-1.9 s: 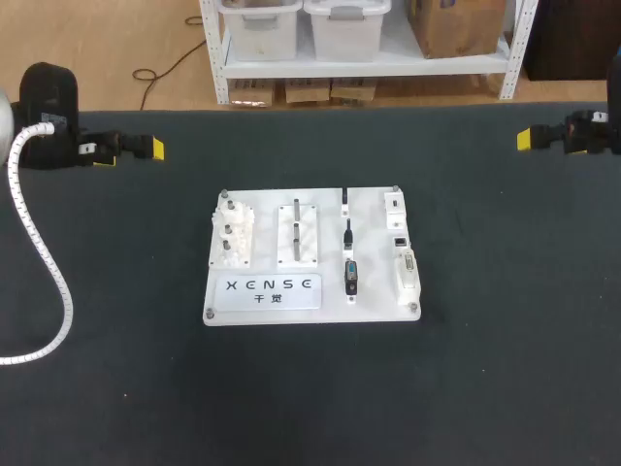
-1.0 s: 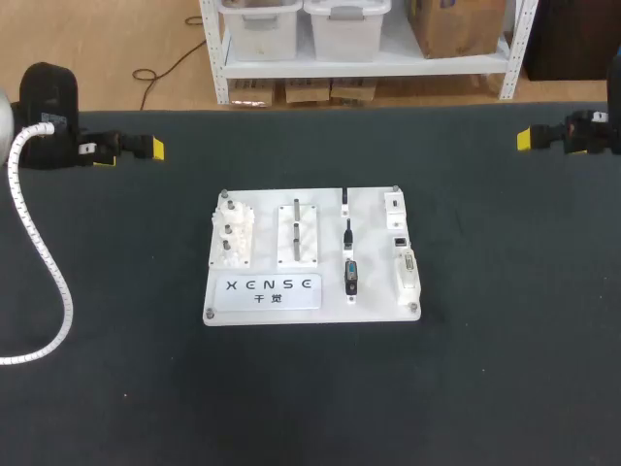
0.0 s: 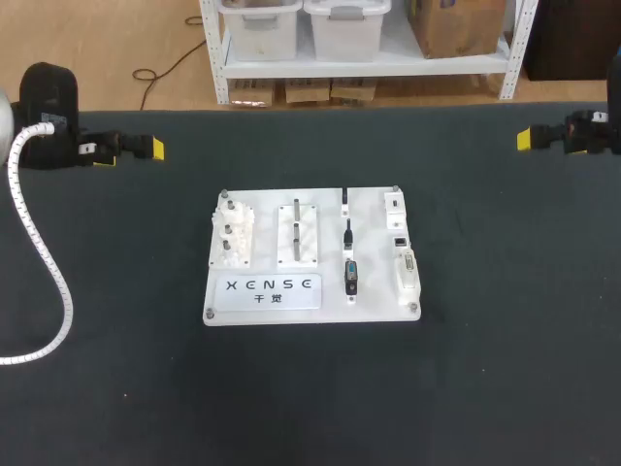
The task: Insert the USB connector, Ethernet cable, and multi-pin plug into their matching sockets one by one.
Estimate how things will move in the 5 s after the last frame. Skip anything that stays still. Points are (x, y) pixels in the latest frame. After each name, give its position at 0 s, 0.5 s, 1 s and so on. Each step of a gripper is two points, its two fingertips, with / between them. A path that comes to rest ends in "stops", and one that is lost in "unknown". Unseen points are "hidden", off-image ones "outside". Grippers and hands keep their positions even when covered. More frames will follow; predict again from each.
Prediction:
small black USB connector: (344, 196) (344, 196) (344, 196) (344, 196) (344, 196) (344, 196) (344, 196) (344, 196) (346, 195) (353, 188) (361, 182)
robot's right gripper: (521, 144)/(564, 148) (491, 154)/(534, 153) (402, 162)/(456, 167) (339, 182)/(397, 181) (327, 180)/(383, 181) (330, 181)/(386, 182) (327, 186)/(383, 186) (334, 194)/(372, 193) (345, 197)/(360, 197) (346, 195)/(351, 195) (350, 180)/(356, 180)

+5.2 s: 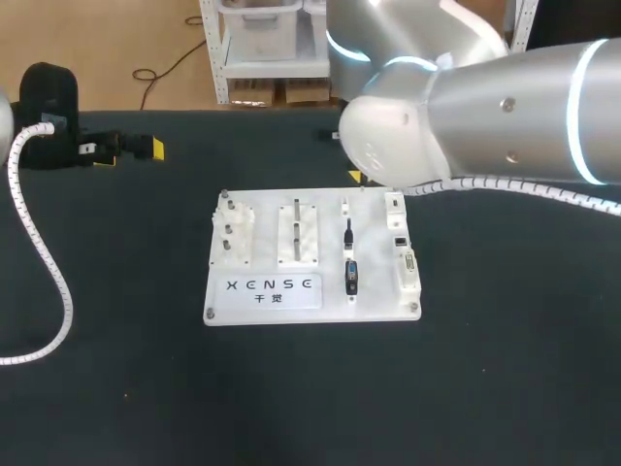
small black USB connector: (364, 180) (396, 189) (399, 194) (396, 194) (396, 195) (397, 196) (399, 196) (396, 198) (395, 198) hidden hidden
robot's right gripper: (365, 179)/(371, 179) (396, 190)/(402, 190) (399, 195)/(404, 195) (396, 195)/(401, 195) (397, 193)/(402, 193) (396, 196)/(402, 196) (400, 197)/(405, 197) (398, 199)/(404, 199) (380, 189)/(398, 189) (336, 207)/(394, 206) (337, 231)/(386, 230)

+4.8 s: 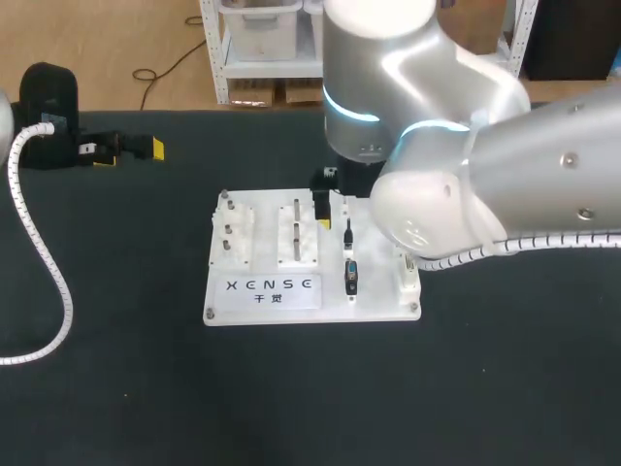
black Ethernet plug: (348, 235) (348, 234) (348, 233) (363, 231) (381, 229) (399, 227) (401, 226) (400, 225) (400, 226) (402, 229) (402, 233)
robot's right gripper: (333, 226)/(392, 225) (348, 235)/(368, 233) (347, 229)/(354, 228) (369, 207)/(372, 207) (396, 208)/(399, 207) (405, 213)/(407, 213) (402, 213)/(405, 213) (400, 211)/(402, 211) (401, 215)/(404, 215) (404, 220)/(407, 220) (407, 227)/(410, 226)

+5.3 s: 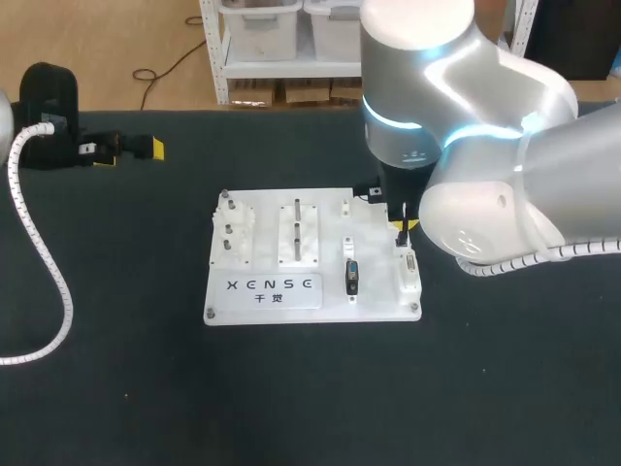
black and blue multi-pin plug: (351, 278) (351, 278) (351, 278) (351, 278) (351, 278) (351, 278) (351, 278) (354, 270) (368, 253) (407, 250) (411, 254)
robot's right gripper: (406, 226)/(409, 226) (382, 214)/(413, 212) (342, 251)/(404, 245) (330, 274)/(391, 268) (326, 274)/(387, 269) (328, 277)/(389, 272) (341, 281)/(374, 278) (346, 276)/(357, 275) (364, 254)/(376, 253) (404, 250)/(416, 250) (406, 253)/(418, 252)

